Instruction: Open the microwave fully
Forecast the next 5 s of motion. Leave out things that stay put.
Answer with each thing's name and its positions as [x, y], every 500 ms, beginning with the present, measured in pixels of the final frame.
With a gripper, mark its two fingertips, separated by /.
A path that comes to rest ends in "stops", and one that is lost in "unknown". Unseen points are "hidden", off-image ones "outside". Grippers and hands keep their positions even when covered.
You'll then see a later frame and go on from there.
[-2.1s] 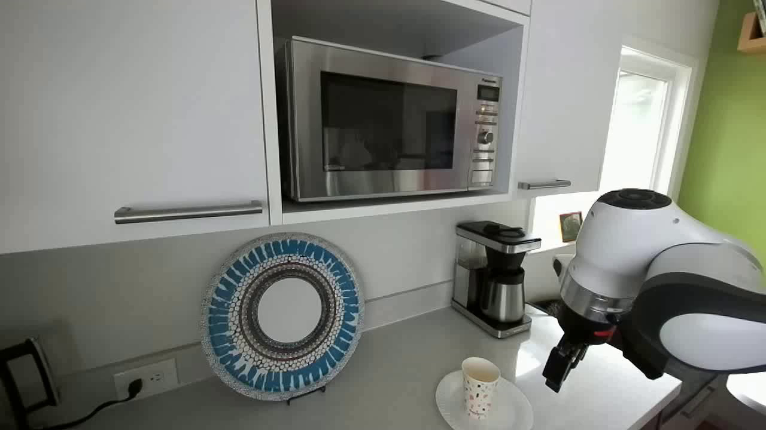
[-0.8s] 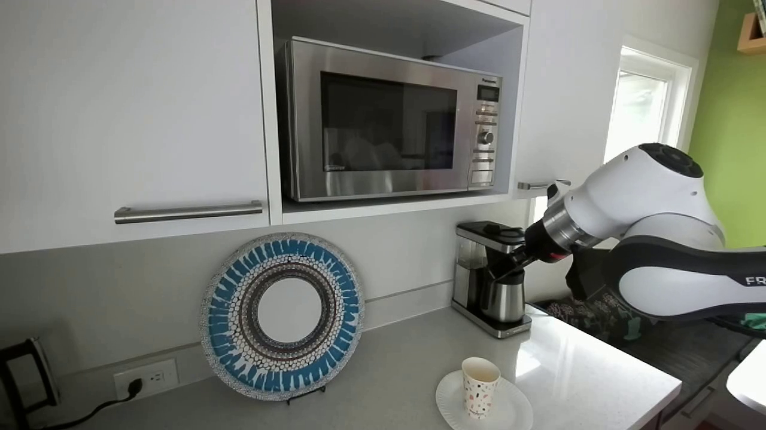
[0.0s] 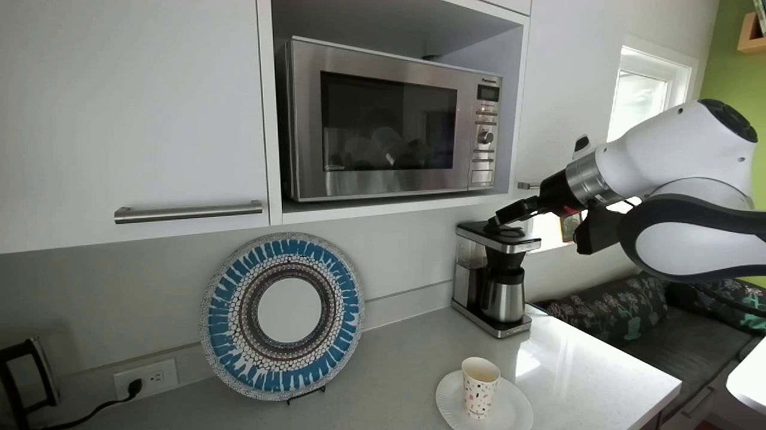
gripper: [519, 216]/[491, 224] [523, 192]/[493, 194] [521, 187]/[491, 189] [523, 175]/[493, 177] [504, 175]/[485, 175] [487, 179]/[485, 179] [481, 178]/[481, 178] [480, 177]/[480, 177] [477, 177]/[477, 177] [475, 178]/[474, 178] [481, 179]/[474, 177]

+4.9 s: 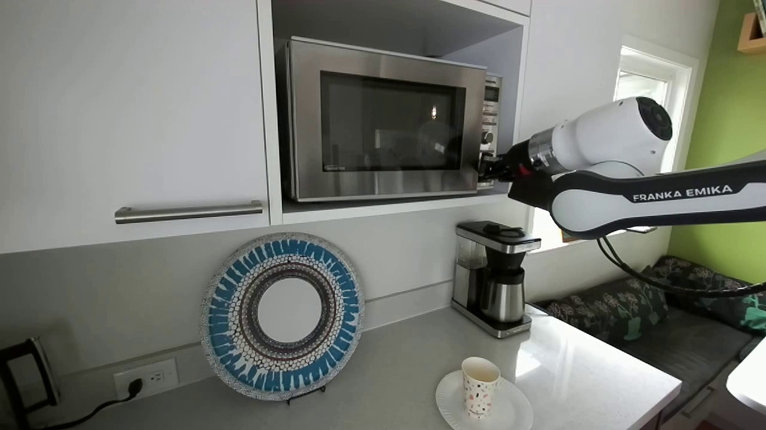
stainless steel microwave door: [389, 123] [388, 123] [388, 123] [388, 123] [388, 123] [388, 123] [388, 123] [388, 123] [392, 122] [399, 122] [406, 122]
gripper: [476, 178]/[474, 177] [490, 180]/[474, 177] [508, 172]/[479, 170] [514, 170]/[485, 168] [499, 170]/[474, 168] [483, 167]/[461, 168] [475, 165]/[453, 167] [471, 168]/[450, 169] [483, 170]/[464, 169] [503, 173]/[488, 171] [522, 185]/[513, 180]

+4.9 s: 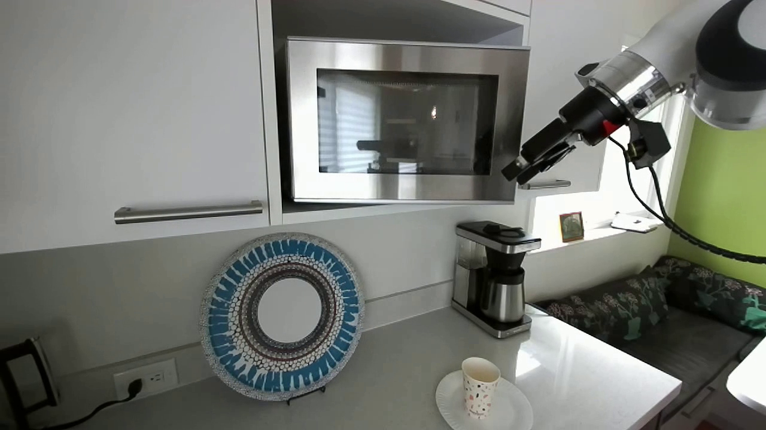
gripper: [517, 181]/[506, 178] [532, 173]/[525, 166] [554, 147]/[542, 144] [559, 144]/[545, 143] [556, 131]/[538, 130] [536, 150]/[521, 150] [517, 155]/[513, 155] [504, 163]/[504, 163] [504, 163]/[504, 163] [498, 157]/[498, 157] [493, 160]/[492, 160]

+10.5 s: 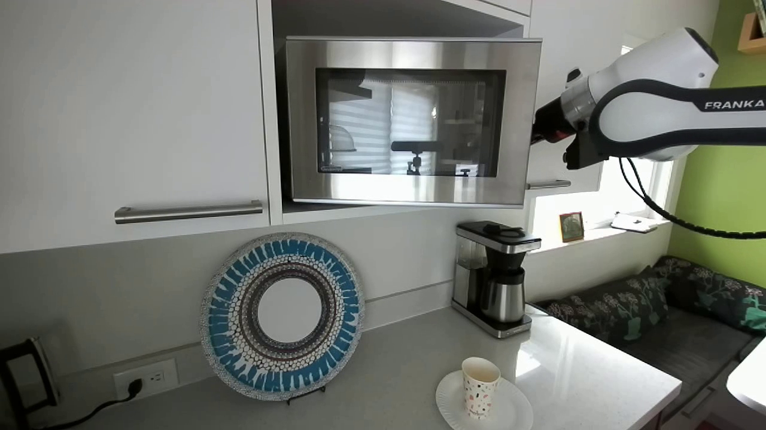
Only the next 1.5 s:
gripper: [495, 154]/[492, 155] [524, 140]/[509, 143] [558, 125]/[538, 127] [586, 119]/[565, 120]

